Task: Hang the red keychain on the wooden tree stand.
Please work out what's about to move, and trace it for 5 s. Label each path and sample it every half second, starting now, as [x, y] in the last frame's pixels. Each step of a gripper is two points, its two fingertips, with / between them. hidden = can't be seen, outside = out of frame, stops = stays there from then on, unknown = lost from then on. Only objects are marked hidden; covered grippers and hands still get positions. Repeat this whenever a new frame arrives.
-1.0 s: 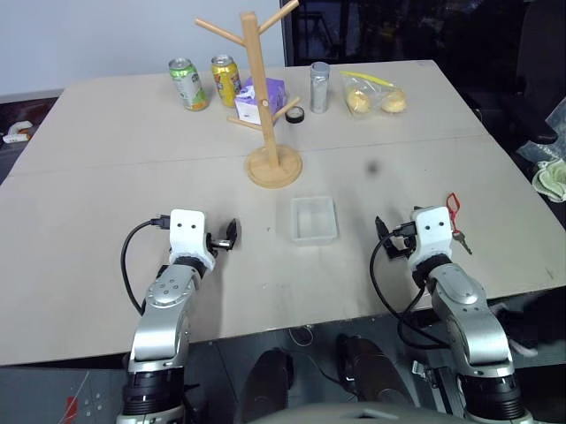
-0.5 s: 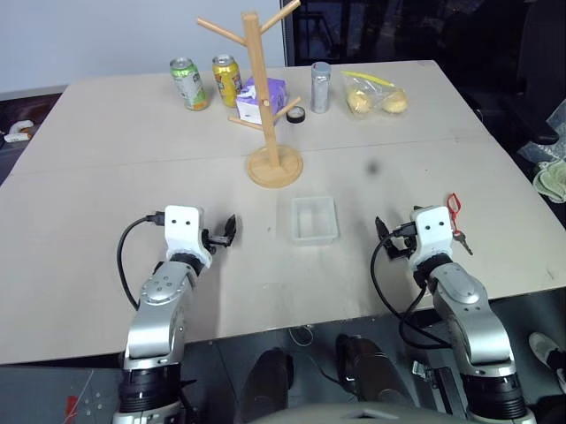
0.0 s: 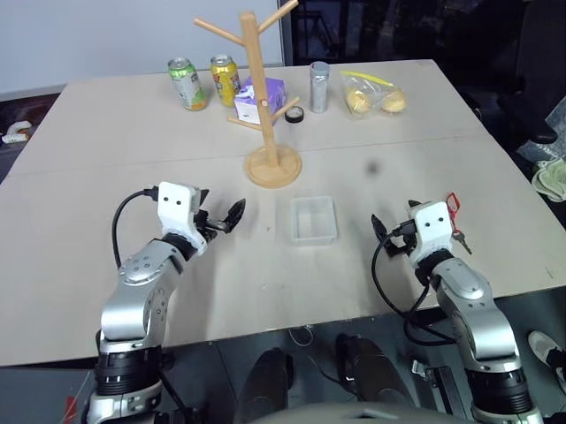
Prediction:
clear plastic container: [314, 220] [314, 220] [314, 220] [311, 221] [286, 220] [188, 199] [162, 177] [157, 173] hidden [152, 175] [152, 175]
left gripper: [245, 199]/[209, 189] [282, 206]/[249, 194] [306, 216]/[268, 204] [303, 216]/[276, 209] [270, 210]/[263, 208] [170, 192]/[162, 191] [149, 174]/[139, 173] [130, 149]/[85, 148] [242, 174]/[212, 147] [328, 210]/[318, 168] [347, 225]/[340, 182]
right gripper: [371, 214]/[409, 201] [356, 222]/[384, 193] [351, 229]/[372, 192] [360, 243]/[372, 192] [358, 239]/[370, 188] [348, 233]/[361, 185] [344, 230]/[356, 180] [349, 227]/[365, 181] [375, 213]/[407, 187] [441, 209]/[489, 205] [440, 213]/[484, 216]

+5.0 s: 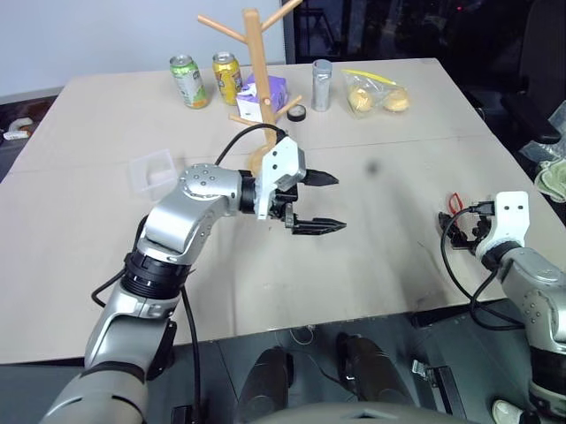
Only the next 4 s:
red keychain with keys: [457, 223] [457, 223] [449, 219] [402, 195] [314, 146] [276, 126] stops
left gripper: [347, 225]/[340, 182] [354, 225]/[346, 182] [358, 222]/[349, 178] [339, 200]/[323, 160] [279, 158]/[252, 132] [250, 137]/[218, 115] [247, 131]/[213, 109] stops
right gripper: [440, 213]/[484, 216] [432, 216]/[476, 218] [440, 214]/[447, 213] [398, 192]/[404, 189] [318, 141]/[323, 137] [278, 123]/[284, 119] stops

